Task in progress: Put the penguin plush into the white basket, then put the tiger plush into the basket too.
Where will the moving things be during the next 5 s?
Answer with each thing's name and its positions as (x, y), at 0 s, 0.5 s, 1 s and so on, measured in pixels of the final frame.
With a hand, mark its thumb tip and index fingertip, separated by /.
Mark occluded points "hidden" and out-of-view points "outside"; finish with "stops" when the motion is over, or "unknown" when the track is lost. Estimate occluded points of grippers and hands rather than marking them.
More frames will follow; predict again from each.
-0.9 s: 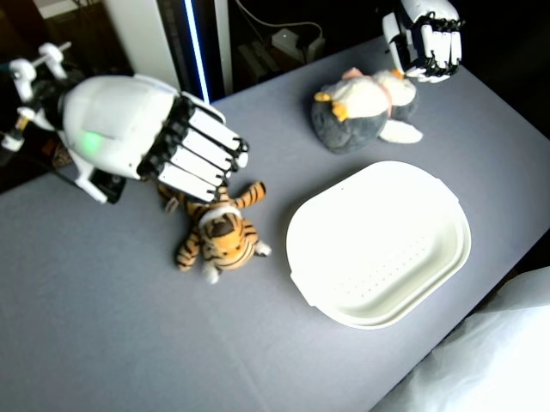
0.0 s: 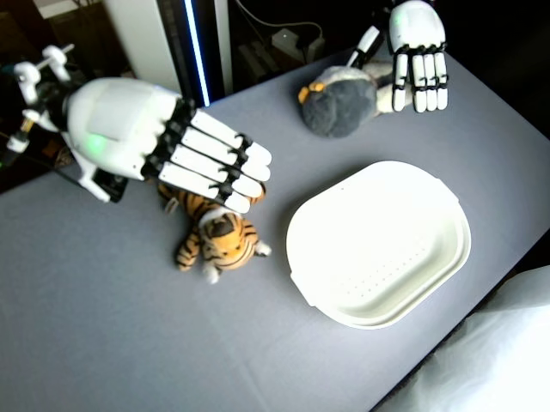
grey and white penguin plush: (356, 98) (354, 87) (359, 78) (395, 104) (417, 140) (426, 178) (433, 218) (434, 230) (429, 224) (425, 220) (425, 220)
left robot hand: (184, 142)/(267, 159) (184, 143)/(266, 161) (184, 144)/(266, 163) (183, 146)/(266, 165) (185, 148)/(268, 167) (185, 148)/(268, 167) (184, 148)/(267, 168) (177, 145)/(258, 163) (166, 140)/(244, 154) (159, 142)/(229, 157) (173, 166)/(221, 188)
right robot hand: (352, 69)/(398, 108) (357, 67)/(385, 110) (369, 64)/(385, 108) (410, 85)/(430, 138) (435, 116)/(460, 170) (432, 135)/(464, 184) (416, 148)/(458, 197) (402, 139)/(453, 175) (389, 114)/(449, 130) (376, 95)/(442, 96) (371, 97)/(437, 99)

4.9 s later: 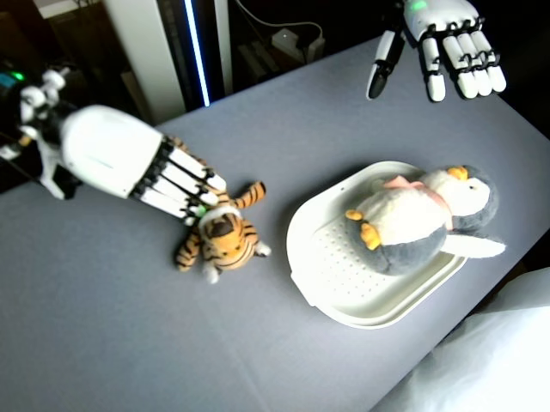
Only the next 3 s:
orange striped tiger plush: (215, 219) (212, 217) (231, 222) (305, 236) (376, 255) (361, 261) (346, 257)
left robot hand: (172, 165)/(222, 187) (176, 171)/(221, 191) (195, 178)/(238, 192) (265, 189)/(309, 194) (340, 202)/(385, 214) (312, 203)/(369, 228) (252, 181)/(332, 198)
right robot hand: (371, 97)/(437, 100) (370, 96)/(437, 99) (371, 96)/(437, 99) (372, 96)/(436, 100) (370, 96)/(434, 101) (370, 95)/(437, 100) (373, 87)/(448, 87)

